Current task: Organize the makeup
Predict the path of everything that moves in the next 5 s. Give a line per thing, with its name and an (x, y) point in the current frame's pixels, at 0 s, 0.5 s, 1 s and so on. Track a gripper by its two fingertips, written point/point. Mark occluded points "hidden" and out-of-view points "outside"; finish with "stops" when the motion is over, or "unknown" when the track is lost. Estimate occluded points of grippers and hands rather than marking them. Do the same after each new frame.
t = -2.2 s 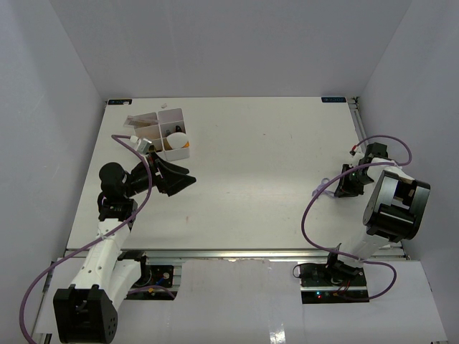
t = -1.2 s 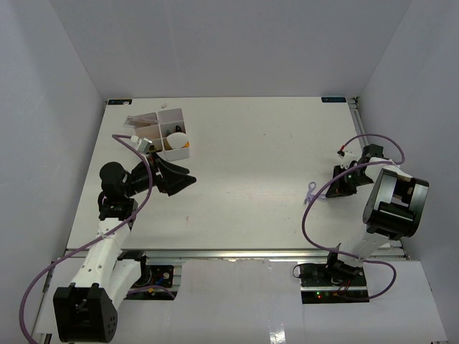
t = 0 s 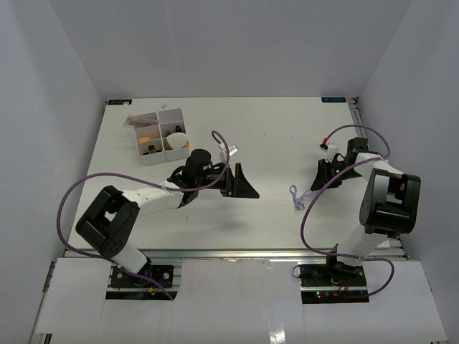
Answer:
purple eyelash curler: (298, 198) (294, 197) (294, 197) (294, 197) (294, 197) (294, 197) (293, 197) (293, 197) (292, 196) (289, 191) (281, 188)
robot's left gripper: (250, 195)/(259, 196) (254, 196)/(265, 196) (251, 195)/(263, 196) (242, 192)/(255, 195) (237, 194)/(250, 198) (236, 194)/(250, 198) (236, 195)/(250, 199) (236, 194)/(249, 198) (238, 195)/(251, 198) (241, 196)/(253, 198) (257, 185)/(268, 184)
robot's right gripper: (311, 189)/(313, 188) (304, 187)/(306, 186) (303, 185)/(307, 184) (294, 194)/(299, 190) (295, 200)/(301, 196) (298, 201)/(303, 197) (297, 204)/(302, 200) (297, 205)/(300, 203) (297, 203)/(298, 203) (298, 197)/(299, 196) (285, 196)/(286, 195)

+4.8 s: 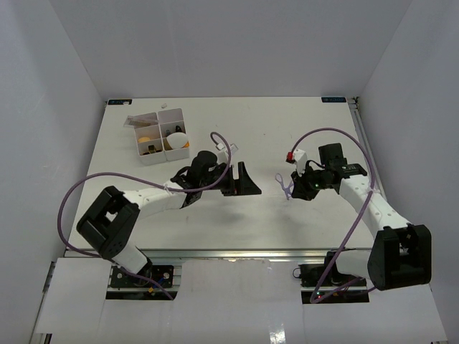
purple eyelash curler: (285, 187) (276, 190) (272, 192) (271, 195) (241, 164) (202, 129) (175, 111) (174, 109) (174, 110) (173, 113) hidden
robot's left gripper: (248, 192)/(261, 192) (261, 186)/(270, 185) (267, 186)/(270, 185) (269, 186)/(270, 186) (251, 179)/(252, 178) (198, 116)/(198, 117) (171, 108)/(172, 109) (172, 106)/(172, 107) (171, 102)/(171, 103) (166, 103)/(173, 108) (161, 96)/(179, 103)
robot's right gripper: (292, 195)/(293, 195) (282, 198)/(282, 197) (278, 200)/(278, 199) (277, 204)/(281, 193) (278, 207)/(286, 186) (280, 206)/(288, 186) (280, 204)/(289, 184) (281, 204)/(290, 184) (282, 203)/(291, 183) (282, 203)/(291, 183) (289, 192)/(303, 175)

